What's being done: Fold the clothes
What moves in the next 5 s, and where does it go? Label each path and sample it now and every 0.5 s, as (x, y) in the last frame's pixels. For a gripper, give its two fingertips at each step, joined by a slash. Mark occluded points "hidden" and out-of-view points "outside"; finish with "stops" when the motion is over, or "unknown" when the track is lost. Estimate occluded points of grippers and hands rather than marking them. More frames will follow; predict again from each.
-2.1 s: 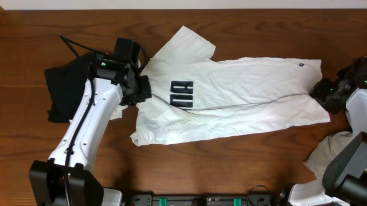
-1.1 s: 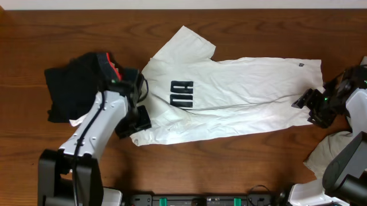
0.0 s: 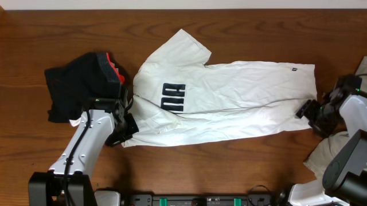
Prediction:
white printed T-shirt: (213, 97) (213, 97) (213, 97) (214, 97) (216, 101) (219, 105) stops
robot's left gripper: (126, 137)/(126, 137) (126, 138)/(126, 138) (125, 139)/(125, 139) (125, 139)/(125, 139) (124, 140)/(125, 140) (118, 148)/(127, 145) (131, 95)/(143, 93) (146, 61)/(162, 62) (150, 57)/(165, 59) (155, 69)/(156, 69) (153, 67)/(153, 67)
robot's right gripper: (297, 118)/(312, 131) (311, 133)/(311, 133) (309, 121)/(319, 133) (308, 123)/(314, 130) (328, 127)/(328, 127) (330, 121)/(335, 130) (304, 89)/(313, 98) (286, 89)/(297, 96) (287, 96)/(298, 102) (292, 87)/(303, 93) (305, 80)/(315, 86)

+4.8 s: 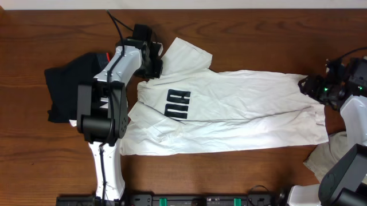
white printed T-shirt: (219, 106) (220, 107) (221, 108) (221, 108) (223, 110) (224, 111) (225, 113) (227, 116) stops
robot's left gripper: (154, 74)/(155, 74) (150, 66)/(151, 66) (150, 67)/(151, 67) (150, 67)/(151, 67) (149, 70)/(149, 70) (140, 82)/(140, 82) (134, 80)/(135, 81) (132, 84)/(137, 85) (144, 66)/(157, 68) (158, 83)/(170, 85) (169, 87)/(170, 87)
robot's right gripper: (300, 82)/(311, 89) (310, 79)/(321, 86) (315, 75)/(326, 83) (313, 74)/(320, 79) (317, 77)/(317, 77) (326, 78)/(326, 78) (341, 77)/(341, 77) stops

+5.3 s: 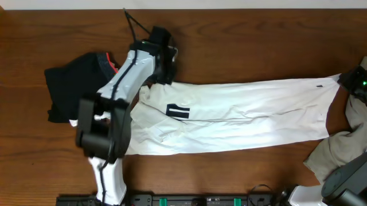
white printed T-shirt: (227, 116) (228, 116) (229, 119) (229, 121) (229, 121) (229, 121) (229, 121) (228, 122) (226, 123) (225, 124) (222, 125)
robot's left gripper: (165, 78)/(165, 78) (156, 88)/(156, 89) (148, 92)/(160, 95) (155, 92)/(168, 96) (158, 100)/(164, 102) (151, 99)/(160, 102) (151, 95)/(162, 99) (155, 107)/(159, 108) (154, 97)/(158, 99) (150, 106)/(153, 107) (150, 114)/(152, 115)
robot's right gripper: (343, 75)/(343, 75) (342, 76)/(342, 76) (342, 77)/(342, 77) (342, 77)/(342, 77) (342, 77)/(342, 77) (342, 77)/(342, 77) (342, 77)/(342, 77) (341, 77)/(341, 77) (341, 77)/(341, 77) (338, 85)/(338, 85) (337, 102)/(339, 104)

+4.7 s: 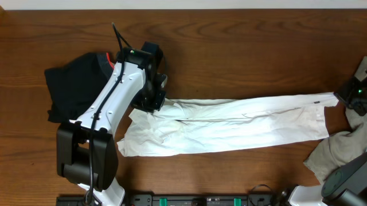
robot's left gripper: (150, 111)/(153, 112) (149, 117)/(151, 118) (159, 125)/(160, 125) (166, 141)/(169, 142) (154, 131)/(165, 133) (154, 126)/(167, 129) (154, 126)/(167, 128) (155, 124)/(168, 127) (155, 124)/(169, 127) (155, 102)/(175, 105) (139, 90)/(163, 93)
robot's right gripper: (339, 93)/(339, 93) (338, 104)/(341, 106) (331, 100)/(336, 105) (329, 98)/(336, 105) (322, 98)/(332, 109) (310, 104)/(317, 113) (316, 102)/(316, 102) (331, 104)/(332, 106) (329, 98)/(341, 109) (314, 107)/(329, 118) (308, 113)/(318, 120)

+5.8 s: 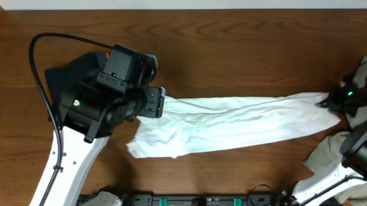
white printed T-shirt: (225, 122) (230, 121) (234, 119) (232, 119) (230, 120) (221, 126) (212, 131) (207, 135) (207, 135) (207, 134) (209, 130)
robot's left gripper: (138, 93)/(162, 98) (136, 92)/(161, 97) (136, 92)/(161, 97) (136, 93)/(160, 98) (135, 92)/(159, 97) (134, 95)/(158, 100) (120, 107)/(150, 106) (136, 140)/(163, 132) (153, 152)/(175, 142) (168, 147)/(180, 142) (174, 136)/(175, 136)
robot's right gripper: (325, 103)/(325, 104) (329, 79)/(330, 79) (266, 98)/(266, 98) (235, 99)/(245, 98) (250, 97)/(251, 97) (217, 122)/(217, 122) (231, 109)/(234, 108) (240, 119)/(242, 119) (239, 118)/(242, 118) (245, 115)/(247, 115) (247, 115)/(248, 115)

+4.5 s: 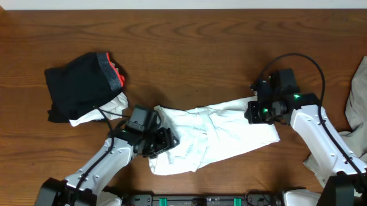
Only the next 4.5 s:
white printed T-shirt: (207, 134) (209, 130) (191, 114) (205, 119) (216, 123) (216, 123) (218, 123) (227, 125) (227, 126) (224, 127)
robot's left gripper: (168, 147)/(180, 142) (174, 136)/(175, 136) (163, 96)/(164, 96) (196, 115)/(196, 115) (214, 121)/(214, 122) (210, 112)/(210, 113) (216, 111)/(217, 111) (237, 132)/(238, 132) (238, 125)/(253, 136) (229, 119)/(246, 130)
robot's right gripper: (245, 115)/(247, 115) (247, 115)/(248, 115) (265, 112)/(265, 112) (266, 113)/(267, 114) (266, 114)/(267, 114) (255, 126)/(255, 126) (247, 132)/(247, 132) stops

